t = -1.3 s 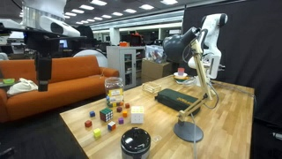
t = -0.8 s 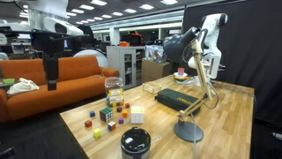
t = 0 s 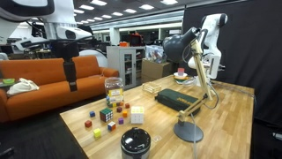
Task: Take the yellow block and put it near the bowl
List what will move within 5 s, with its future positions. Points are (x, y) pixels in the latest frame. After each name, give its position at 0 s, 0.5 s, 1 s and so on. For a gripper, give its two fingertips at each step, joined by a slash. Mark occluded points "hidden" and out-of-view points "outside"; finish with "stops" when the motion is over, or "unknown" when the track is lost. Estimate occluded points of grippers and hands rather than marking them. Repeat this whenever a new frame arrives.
gripper: (75, 90)/(73, 82) (74, 96)/(70, 88) (81, 105)/(76, 97) (82, 105)/(77, 97) (87, 110)/(82, 103) (94, 124)/(89, 115) (95, 125)/(90, 116) (96, 126)/(91, 117) (100, 129)/(95, 119) (101, 133)/(96, 123) (102, 135)/(96, 125)

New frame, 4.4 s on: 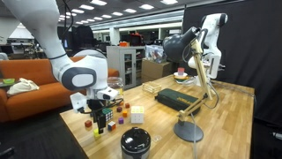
yellow block: (97, 133) (97, 133) (97, 133) (97, 133) (98, 133) (99, 130) (105, 128) (114, 122) (121, 123) (125, 126) (125, 128)
gripper: (101, 132)/(96, 122) (102, 135)/(96, 125) (103, 135)/(98, 127) (102, 134)/(100, 131) (102, 132)/(101, 131) (103, 129)/(102, 128) (108, 129)/(107, 127) (118, 122)/(116, 120) (127, 121)/(126, 119) (129, 128)/(128, 126) (129, 129)/(127, 125)

